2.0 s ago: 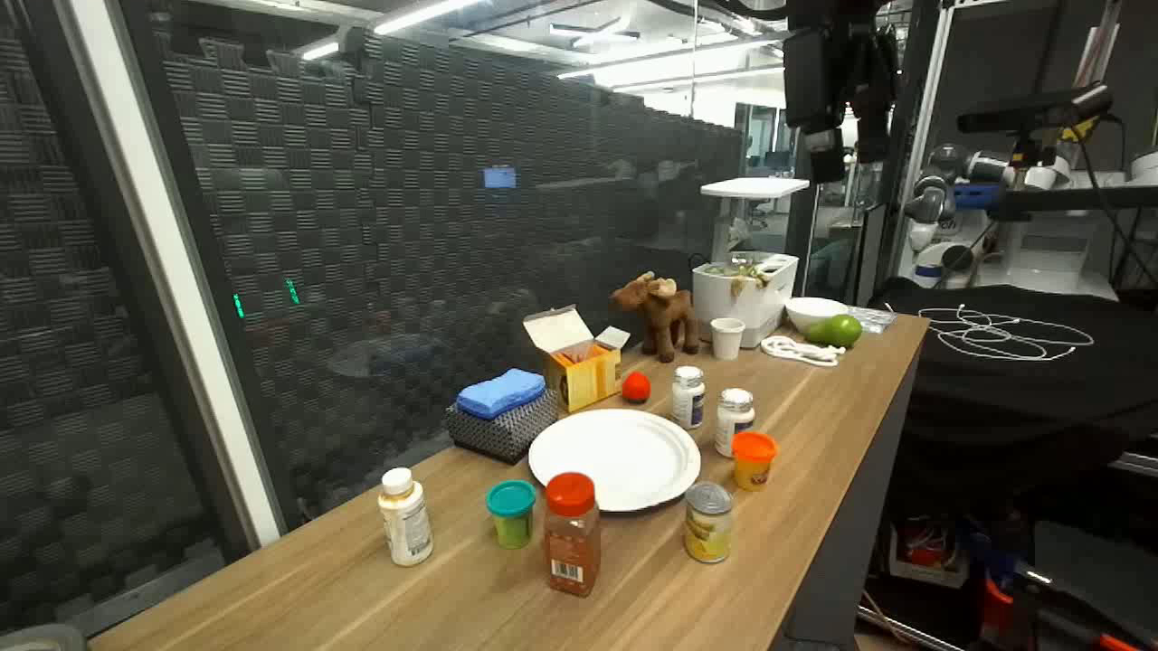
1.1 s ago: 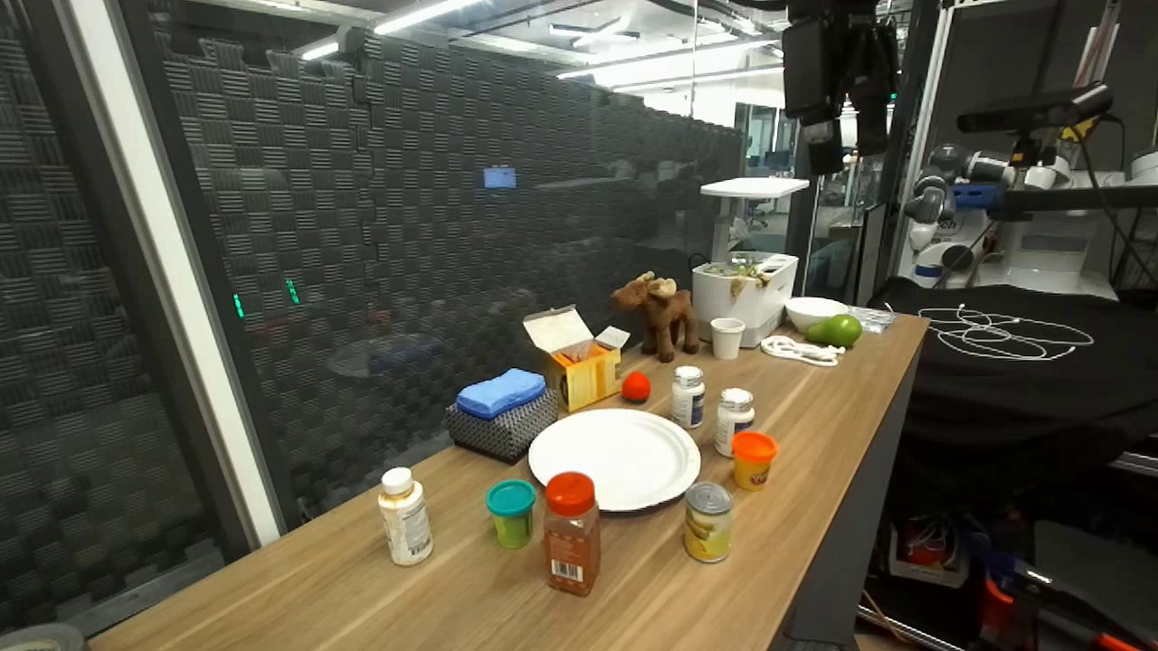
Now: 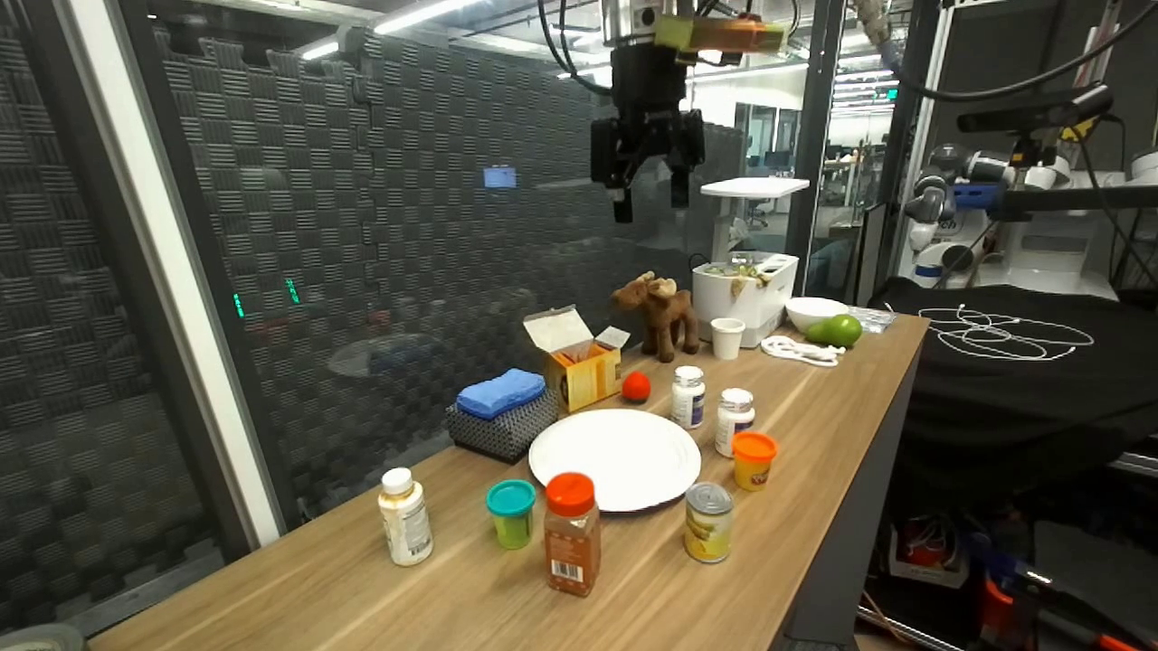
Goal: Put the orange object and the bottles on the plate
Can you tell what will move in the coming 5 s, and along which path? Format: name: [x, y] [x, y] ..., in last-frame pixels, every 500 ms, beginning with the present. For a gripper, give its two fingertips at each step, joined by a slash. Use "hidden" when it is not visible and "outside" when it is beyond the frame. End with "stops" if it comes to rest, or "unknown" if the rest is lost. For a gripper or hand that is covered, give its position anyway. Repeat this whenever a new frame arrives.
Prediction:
orange-red toy fruit: [635, 387] [635, 387] [635, 387] [635, 387] [635, 387] [635, 387] [640, 384] [646, 376] [632, 357] [618, 390] [598, 411]
gripper: [679, 208]/[628, 224] [664, 254]/[621, 271] [657, 299]/[617, 318] [656, 332]/[617, 351] [661, 351]/[622, 370] [660, 369]/[621, 389] [653, 381]/[629, 394] [659, 378]/[639, 388] [644, 354]/[623, 364] [628, 388]/[608, 402] [608, 410]/[587, 426]

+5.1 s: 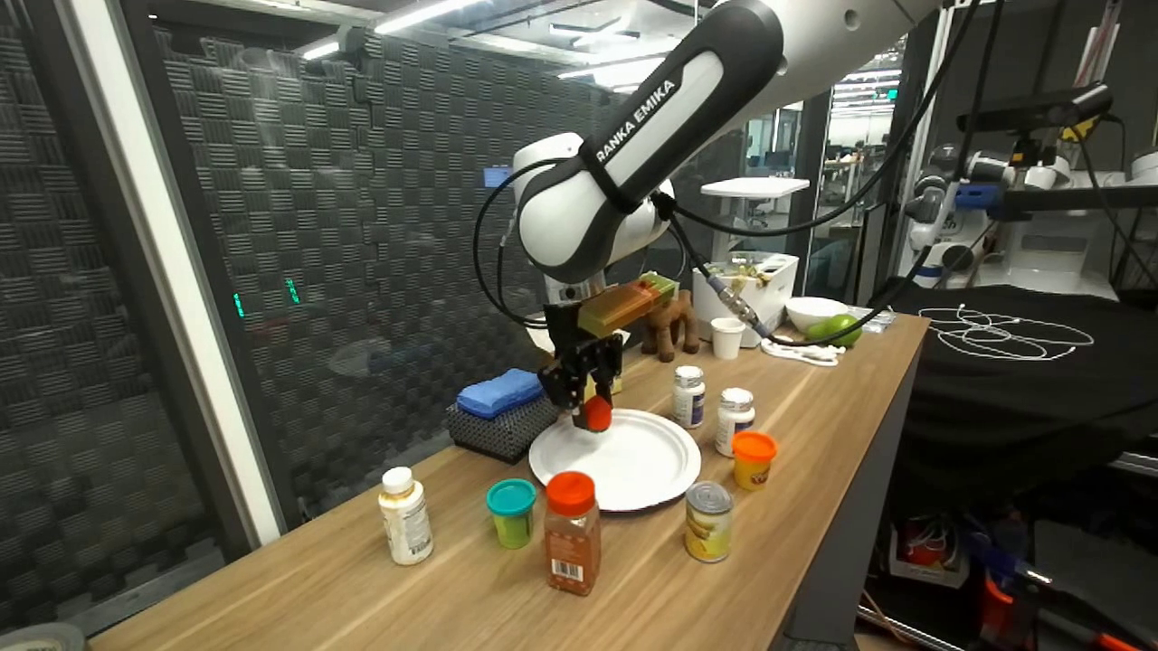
gripper: [606, 409]/[585, 426] [607, 412]/[586, 428] [612, 405]/[579, 429] [616, 375]/[574, 402] [619, 374]/[577, 402] [642, 326]/[601, 351] [675, 324]/[634, 346] [695, 346]/[656, 369] [705, 359]/[668, 383] [698, 376]/[675, 393] [702, 380]/[684, 393]

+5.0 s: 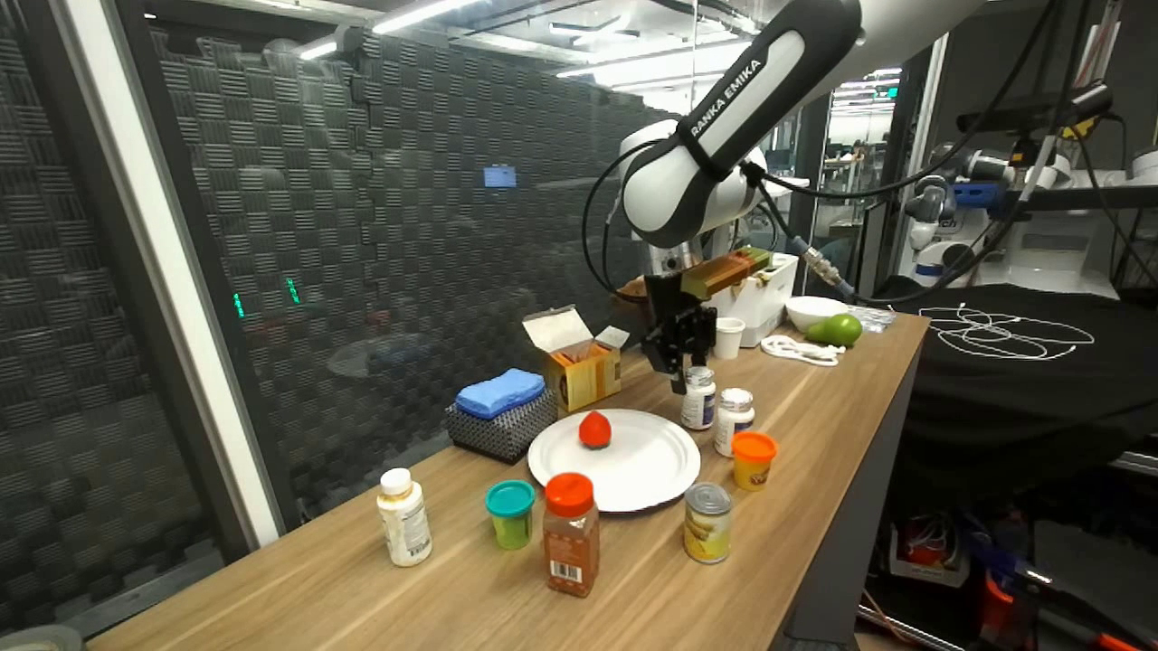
white pill bottle with blue label: [698, 400] [677, 392] [635, 412] stops
gripper: [702, 380]/[684, 393] [681, 369]/[662, 383] [638, 390]/[619, 408] [618, 393]/[598, 410] [625, 384]/[607, 402] [632, 385]/[615, 403] [638, 371]/[609, 399] [648, 336]/[608, 364] [711, 334]/[663, 350] [737, 363]/[686, 378] [749, 381]/[697, 398]

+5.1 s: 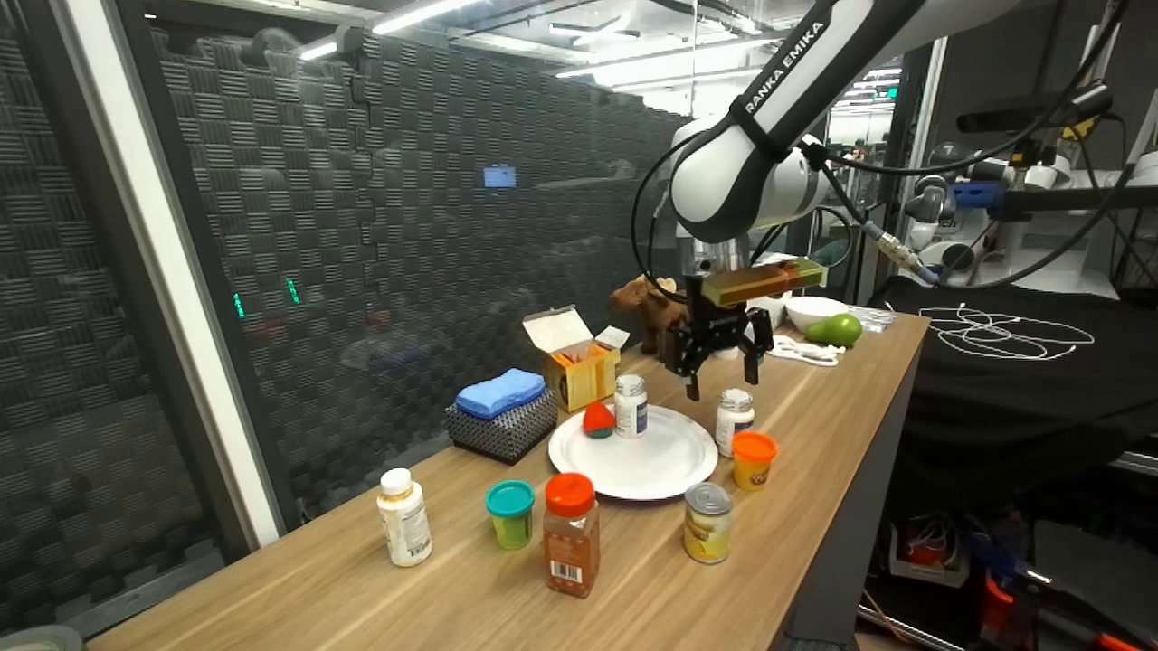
white pill bottle with purple label: [735, 423] [735, 423] [738, 423] [731, 412] [689, 371] [683, 383] [678, 396] [671, 405] [663, 408] [659, 409] [652, 403]
gripper: [752, 383]/[699, 399] [763, 394]/[710, 412] [756, 412]/[727, 422] [752, 401]/[721, 410] [702, 357]/[671, 363] [681, 367]/[651, 376] [689, 377]/[660, 388] [691, 391]/[665, 403] [677, 393]/[656, 407] [673, 397]/[653, 412] [662, 389]/[642, 405]

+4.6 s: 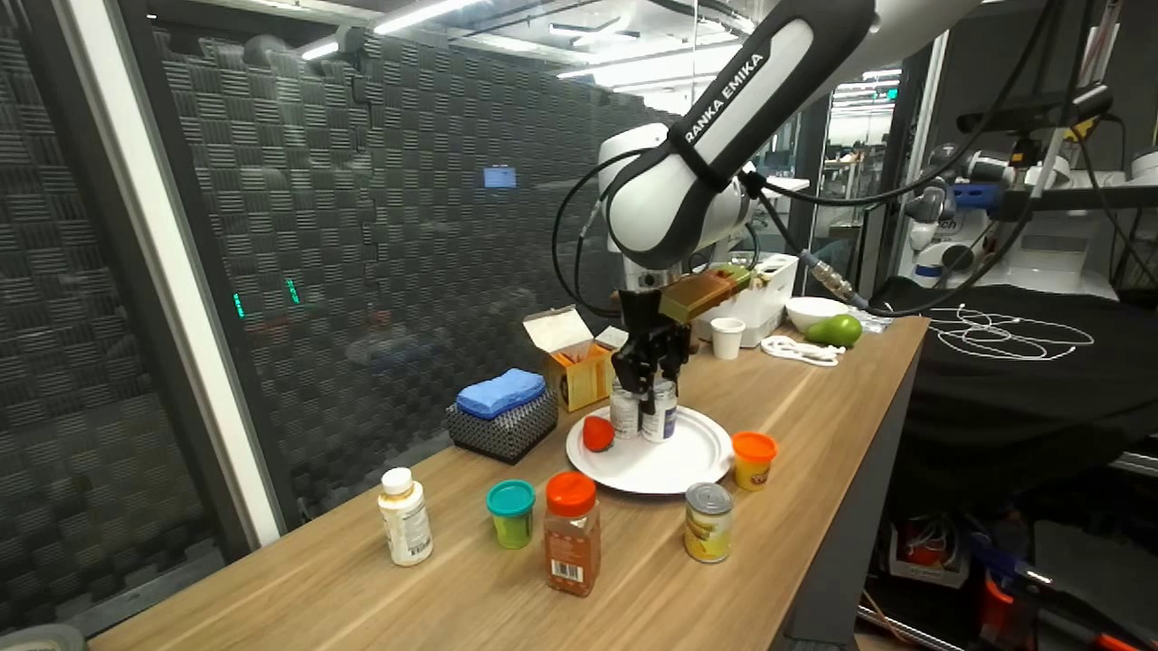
gripper: [671, 396]/[651, 412] [661, 388]/[642, 404] [672, 373]/[637, 402] [667, 350]/[624, 378] [652, 351]/[601, 383] [652, 338]/[602, 374] [651, 346]/[599, 383] [600, 385]/[536, 428] [549, 419]/[476, 457] [544, 448]/[474, 488] [545, 461]/[479, 505]

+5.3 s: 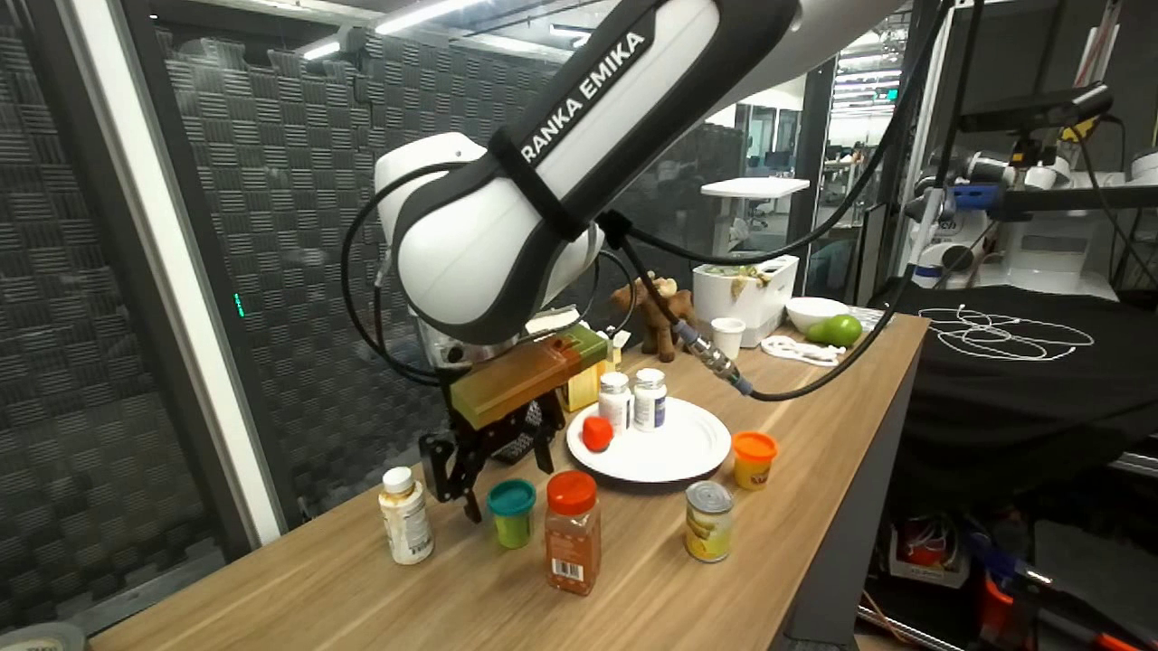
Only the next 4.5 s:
green tub with teal lid: [512, 514] [518, 489] [531, 463] [589, 422] [630, 405] [636, 400] [638, 414] [652, 421] [671, 424] [679, 416]
gripper: [545, 470]/[480, 516] [533, 486]/[494, 514] [545, 438]/[509, 458] [606, 397]/[571, 413] [645, 391]/[616, 405] [647, 382]/[624, 399] [640, 396]/[623, 417] [659, 406]/[644, 427] [674, 410]/[660, 431] [685, 394]/[671, 415]

